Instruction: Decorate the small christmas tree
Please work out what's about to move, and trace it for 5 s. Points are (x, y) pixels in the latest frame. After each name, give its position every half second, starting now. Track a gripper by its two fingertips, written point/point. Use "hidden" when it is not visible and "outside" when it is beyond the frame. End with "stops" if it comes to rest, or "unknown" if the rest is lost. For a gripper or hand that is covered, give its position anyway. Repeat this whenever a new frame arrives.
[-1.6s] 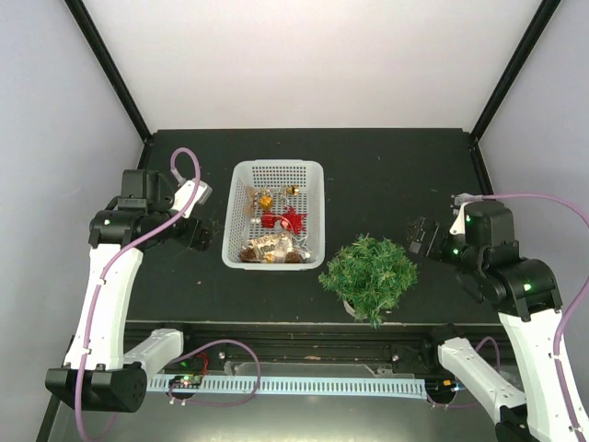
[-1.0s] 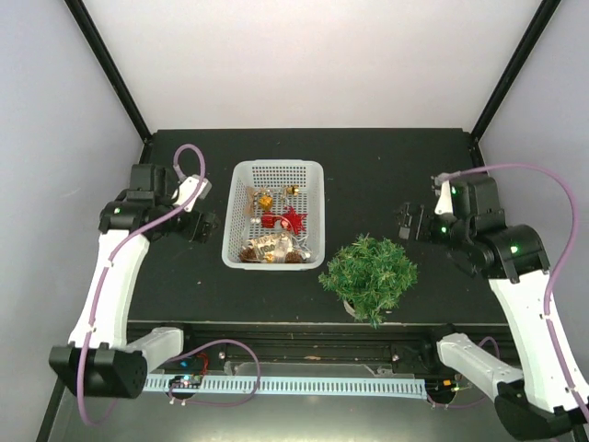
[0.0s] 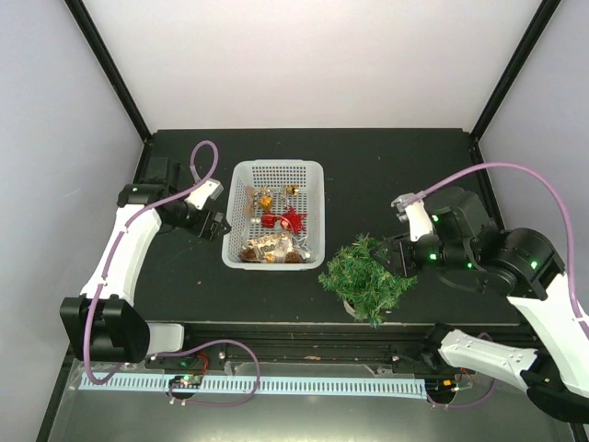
small potted christmas tree: (368, 279) (368, 279) (368, 279) (368, 279) (364, 277) (362, 266) (359, 251) (356, 237) (357, 232) (360, 236) (363, 231)
left gripper: (231, 227)/(228, 232) (231, 232)/(228, 237) (230, 237)/(228, 242) stops
right gripper: (370, 250)/(377, 268) (372, 253)/(378, 268) (374, 255)/(379, 267) (377, 254)/(380, 262) (375, 245)/(377, 250) (371, 233)/(373, 238) (364, 229)/(367, 233) (357, 224)/(362, 228) (355, 224)/(361, 227) (355, 226)/(365, 229) (365, 202)/(372, 217)

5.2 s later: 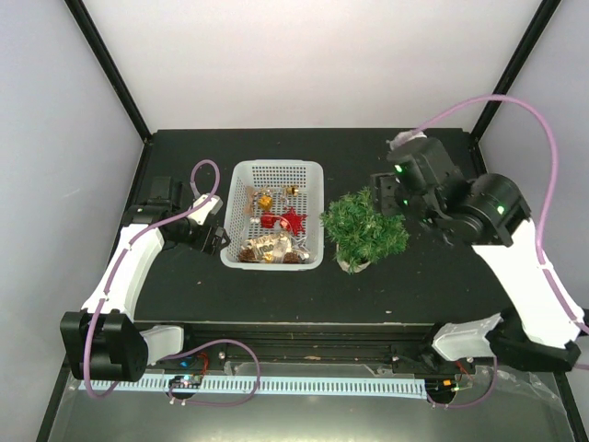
small potted christmas tree: (364, 228) (363, 228) (362, 228) (362, 227) (356, 224) (350, 220) stops
white basket of ornaments: (273, 215) (273, 215) (273, 215) (273, 215) (273, 215) (273, 215) (273, 215) (272, 217) (261, 224) (233, 228) (207, 227)
string lights with clear battery box: (281, 234) (281, 234) (281, 234) (281, 234) (281, 234) (281, 234) (281, 234) (278, 235) (264, 243) (235, 247) (207, 246)
left gripper: (230, 240)/(227, 245) (229, 240)/(227, 245) (229, 240)/(226, 244) (228, 239)/(225, 244) (230, 229)/(224, 236) (232, 218)/(222, 226) (233, 217)/(221, 224) (232, 218)/(220, 223) (223, 220)/(215, 224) (195, 224)/(190, 226) (169, 224)/(162, 226)
right gripper: (370, 189)/(375, 210) (372, 230)/(375, 247) (375, 271)/(375, 285) (373, 283)/(371, 294) (367, 268)/(364, 277) (363, 255)/(360, 261) (371, 253)/(369, 261) (378, 251)/(378, 260) (386, 244)/(385, 256) (391, 241)/(390, 254) (394, 240)/(393, 255)

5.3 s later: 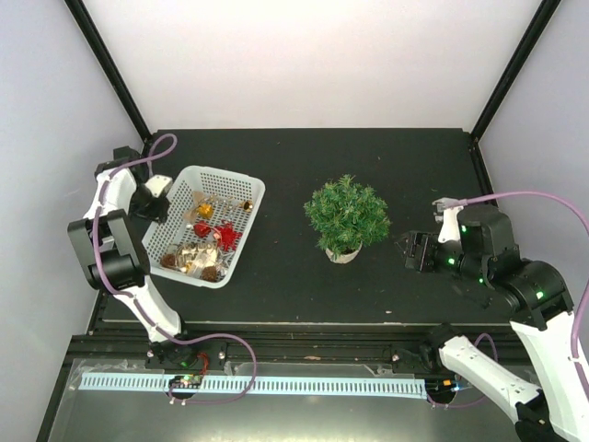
left gripper: (167, 220)/(158, 223) (177, 224)/(167, 229) (189, 235)/(182, 240) (196, 231)/(187, 238) (192, 233)/(186, 237) (185, 220)/(180, 223) (185, 216)/(179, 219) (189, 220)/(182, 223) (194, 226)/(186, 231) (193, 227)/(184, 233) (190, 229)/(181, 234)

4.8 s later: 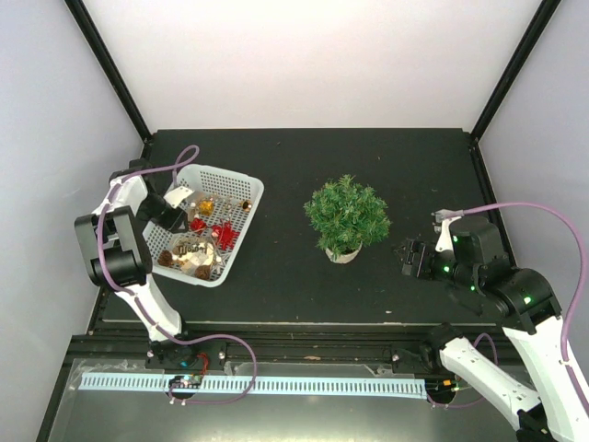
string lights with clear battery box: (200, 246) (200, 246) (198, 246) (194, 246) (190, 238) (193, 217) (207, 180) (220, 174) (234, 189) (246, 206) (249, 207)
left gripper: (189, 227)/(179, 233) (191, 230)/(183, 236) (190, 231)/(183, 236) (187, 232)/(182, 236) (179, 207)/(175, 210) (176, 173)/(173, 177) (186, 136)/(183, 140) (206, 133)/(203, 138) (224, 147)/(221, 152) (242, 162)/(239, 167) (249, 169)/(246, 174)
right gripper: (393, 247)/(392, 262) (392, 249)/(391, 263) (390, 249)/(389, 263) (388, 249)/(387, 262) (393, 244)/(393, 260) (389, 233)/(391, 250) (343, 205)/(351, 224) (261, 176)/(272, 194) (250, 172)/(261, 189) (240, 169)/(251, 186) (244, 170)/(251, 184)

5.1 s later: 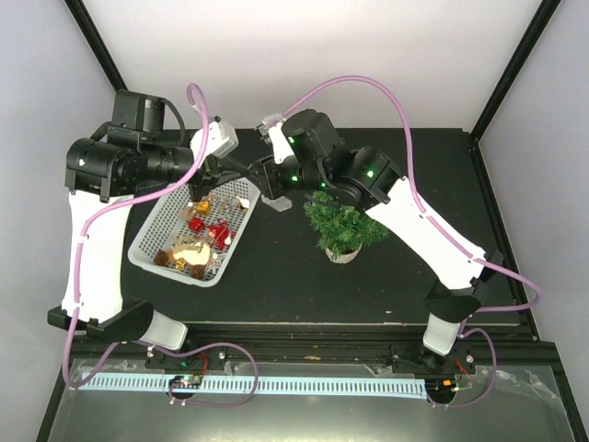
string lights with clear battery box: (250, 204) (241, 215) (272, 233) (272, 253) (271, 257) (271, 257) (271, 257) (268, 245) (265, 233) (259, 218) (253, 207)
left gripper: (250, 171)/(248, 176) (258, 166)/(254, 182) (258, 192)/(249, 201) (249, 195)/(242, 205) (220, 217)/(209, 225) (222, 228)/(209, 235) (224, 232)/(218, 237) (225, 213)/(219, 217) (225, 192)/(219, 196) (220, 167)/(215, 171) (204, 140)/(201, 144)
right gripper: (246, 170)/(252, 183) (248, 165)/(252, 175) (275, 136)/(282, 158) (280, 141)/(289, 162) (316, 165)/(323, 186) (335, 185)/(341, 206) (339, 191)/(344, 211) (342, 194)/(347, 214) (345, 198)/(350, 218) (340, 200)/(345, 221) (282, 205)/(293, 226)

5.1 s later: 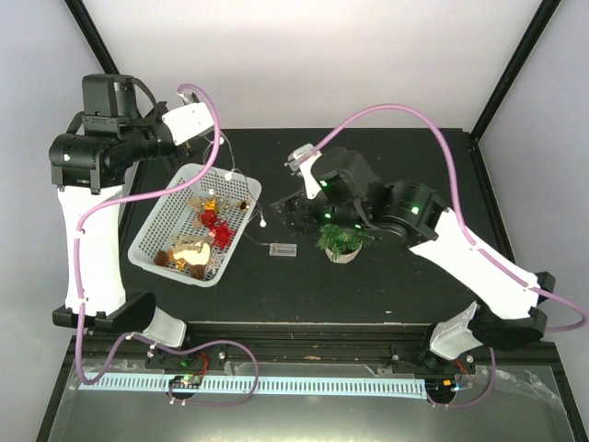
string lights with clear battery box: (252, 205) (242, 199) (237, 196) (237, 191) (251, 184) (274, 187) (297, 191) (314, 191) (326, 187) (336, 183) (342, 178)
left gripper: (201, 134)/(198, 138) (194, 126)/(191, 130) (187, 124)/(184, 129) (182, 128)/(180, 133) (199, 128)/(196, 133) (226, 128)/(224, 133) (254, 129)/(251, 133) (273, 129)/(270, 133) (283, 128)/(280, 132) (291, 126)/(287, 131) (298, 124)/(295, 129)
right gripper: (271, 205)/(283, 227) (241, 212)/(252, 230) (227, 209)/(235, 222) (242, 187)/(246, 192) (277, 170)/(281, 176) (303, 181)/(306, 186) (328, 192)/(330, 197) (346, 195)/(347, 200) (360, 188)/(362, 193) (370, 179)/(372, 185) (375, 168)/(377, 173)

